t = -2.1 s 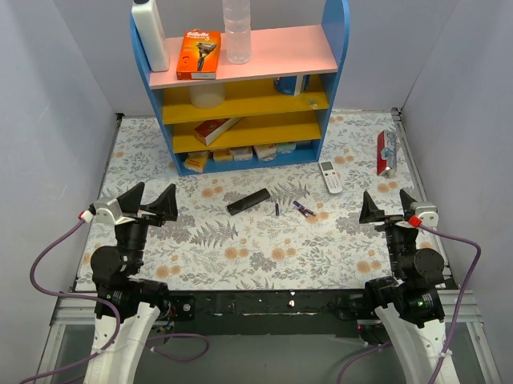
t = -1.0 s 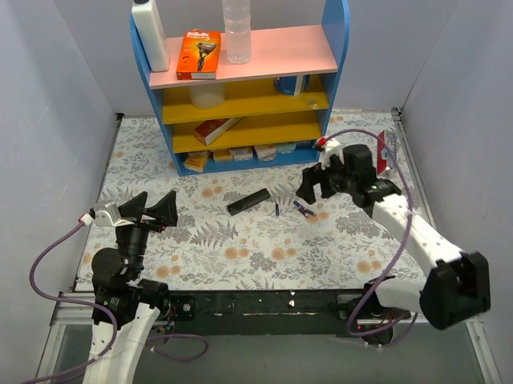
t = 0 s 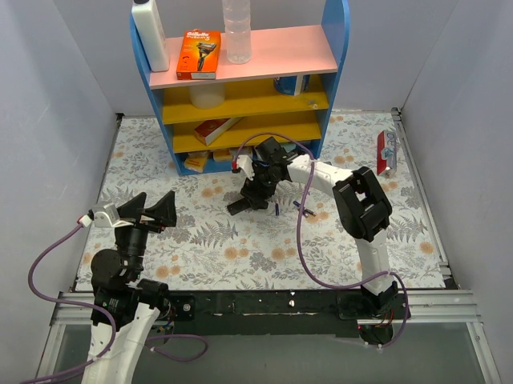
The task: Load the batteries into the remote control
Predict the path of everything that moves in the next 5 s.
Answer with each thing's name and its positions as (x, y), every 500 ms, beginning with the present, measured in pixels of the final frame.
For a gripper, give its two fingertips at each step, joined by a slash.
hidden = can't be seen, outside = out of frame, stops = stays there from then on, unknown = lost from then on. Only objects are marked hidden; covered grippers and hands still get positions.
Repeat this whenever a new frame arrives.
black remote control: (248, 202) (248, 205) (248, 210) (245, 215) (233, 211) (226, 210) (224, 212) (224, 213) (222, 209) (219, 198) (218, 200)
black battery cover: hidden hidden hidden hidden (240, 222) (238, 223) (236, 224) (236, 225) (235, 221) (233, 211) (231, 213)
robot's left gripper: (144, 192)/(172, 190) (146, 192)/(173, 189) (152, 191)/(178, 188) (183, 195)/(203, 191) (207, 203)/(219, 207) (213, 200)/(221, 210) (217, 200)/(220, 208) (217, 200)/(219, 207) (217, 201)/(218, 204) (208, 189)/(213, 185) (207, 194)/(212, 190)
robot's right gripper: (253, 208)/(259, 188) (258, 226)/(263, 206) (257, 222)/(262, 209) (258, 226)/(261, 219) (244, 223)/(247, 216) (238, 226)/(239, 220) (238, 229)/(239, 223) (238, 231)/(238, 225) (237, 230)/(237, 224) (233, 225)/(239, 208) (229, 225)/(236, 212)

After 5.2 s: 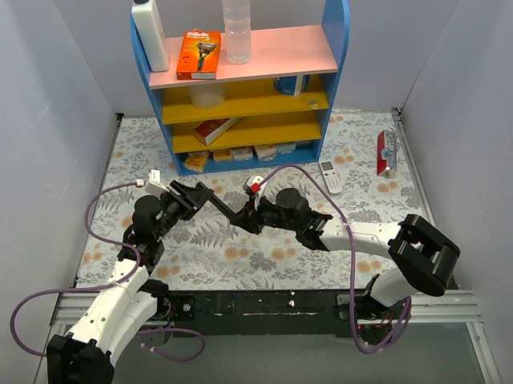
robot's left gripper: (207, 195)/(212, 190) (201, 192)/(213, 190) (212, 192)/(219, 201) (217, 197)/(217, 198) (210, 190)/(211, 189) (206, 195)/(208, 194) stops
robot's right gripper: (231, 219)/(232, 217) (235, 217)/(235, 217) (239, 225)/(239, 225) (238, 227)/(238, 227) (240, 214)/(249, 197) (220, 212)/(233, 191) (216, 220)/(227, 203) (219, 218)/(225, 208) stops

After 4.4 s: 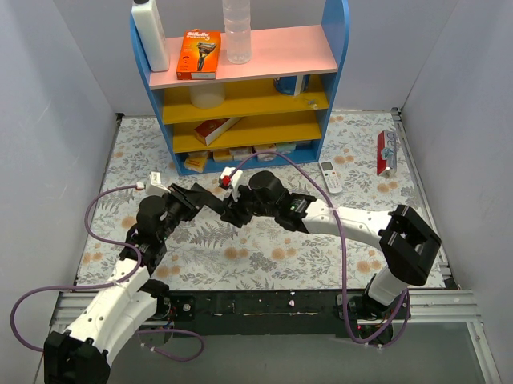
black remote control: (213, 203) (213, 204) (202, 197) (188, 191) (188, 196) (192, 199) stops
robot's left gripper: (205, 192)/(207, 191) (205, 193)/(206, 191) (197, 191)/(199, 189) (180, 181)/(182, 179) (179, 184)/(182, 183) (189, 189)/(191, 189) stops
robot's right gripper: (222, 218)/(227, 208) (222, 218)/(227, 208) (229, 224)/(234, 215) (254, 242)/(260, 234) (259, 241)/(274, 228) (261, 227)/(283, 213) (281, 207)/(293, 203) (293, 201)/(302, 197) (293, 204)/(301, 200) (296, 203)/(301, 200) (298, 198)/(299, 197)

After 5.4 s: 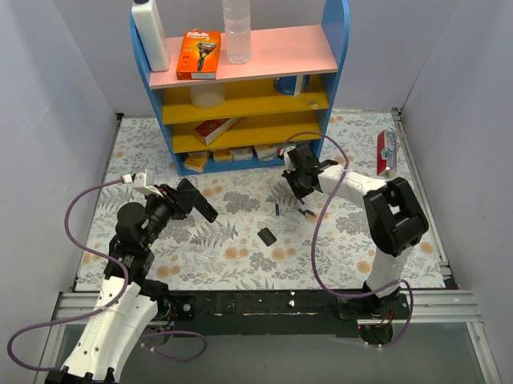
black remote control: (197, 201) (213, 199) (220, 204) stops
blue and purple battery: (301, 200) hidden (257, 206) hidden hidden hidden hidden hidden hidden hidden hidden
robot's left gripper: (195, 190)/(197, 190) (211, 188)/(212, 188) (217, 195)/(218, 195) (214, 193)/(215, 194) (214, 194)/(215, 194) (215, 195)/(215, 195) (215, 194)/(215, 194) (215, 194)/(216, 194) (215, 194)/(216, 194) (215, 196)/(215, 195) (216, 199)/(216, 198)
robot's right gripper: (297, 194)/(298, 193) (276, 179)/(277, 178) (251, 196)/(251, 195) (234, 209)/(234, 208) (229, 214)/(229, 213) stops

